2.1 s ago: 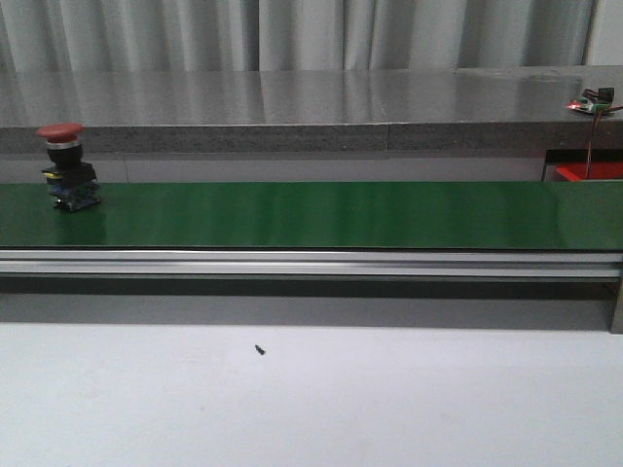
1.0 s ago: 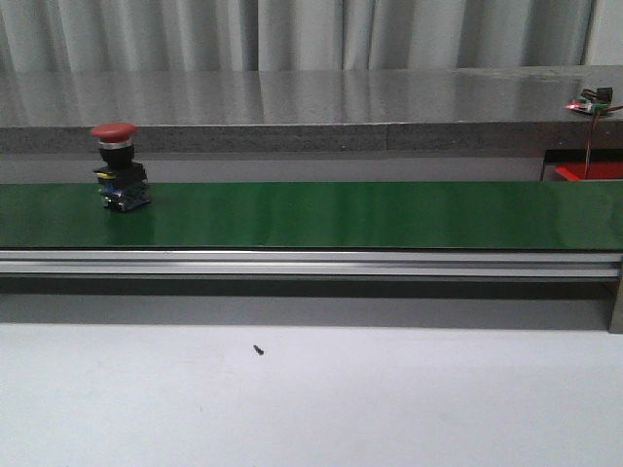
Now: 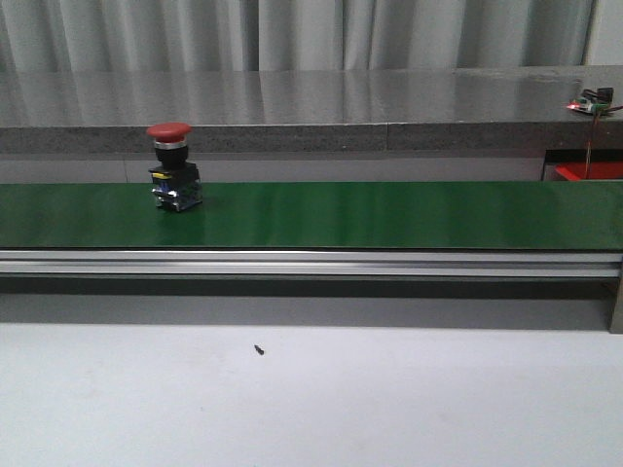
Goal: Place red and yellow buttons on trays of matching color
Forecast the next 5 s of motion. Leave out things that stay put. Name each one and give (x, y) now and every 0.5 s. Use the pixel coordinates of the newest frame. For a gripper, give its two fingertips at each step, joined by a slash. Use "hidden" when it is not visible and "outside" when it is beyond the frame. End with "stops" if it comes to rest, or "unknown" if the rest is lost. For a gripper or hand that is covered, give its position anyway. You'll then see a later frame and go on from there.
red mushroom push button: (174, 167) (204, 167) (230, 167) (253, 167) (279, 167) (306, 167) (330, 167) (358, 166) (387, 166) (413, 166) (443, 161)
red mushroom push button: hidden hidden hidden hidden (1, 192) (10, 184) (29, 183) (56, 183) (85, 183) (113, 183) (142, 182)
robot's right gripper: outside outside outside outside outside outside outside outside (493, 49)/(577, 58) (392, 98)/(464, 109) (411, 167)/(466, 170)

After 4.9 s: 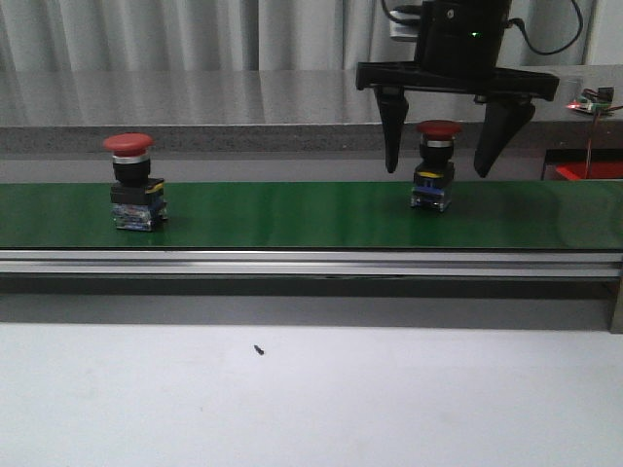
red mushroom push button: (435, 166) (472, 137) hidden hidden hidden hidden (612, 173) stops
red mushroom push button: (135, 182) (166, 182) (196, 182) (225, 182) (254, 182) (283, 182) (312, 182) (337, 182) (368, 182) (399, 182) (430, 182)
robot's right gripper: (405, 160)/(473, 164) (449, 147)/(486, 149) outside outside outside (608, 167)/outside (603, 176)/outside (612, 129)/outside (577, 75)/outside (621, 9)/outside outside

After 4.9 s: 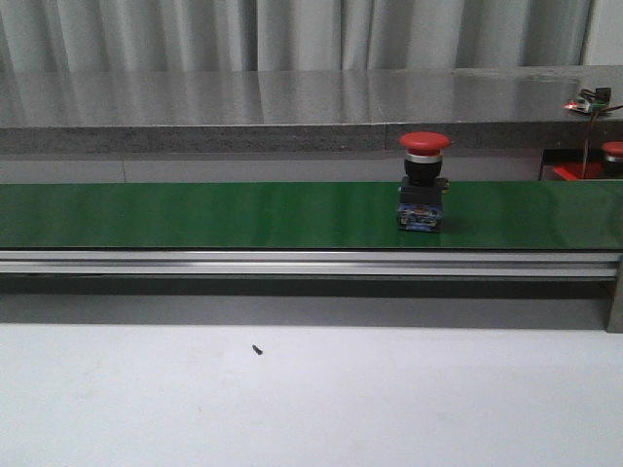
red mushroom push button: (423, 182) (455, 182) (485, 181) (513, 181) (527, 181) hidden hidden hidden hidden hidden hidden
robot's right gripper: outside outside/(590, 2) (495, 92)/(573, 93) (506, 155)/(573, 153) (543, 139)/(595, 136) outside outside outside outside outside outside

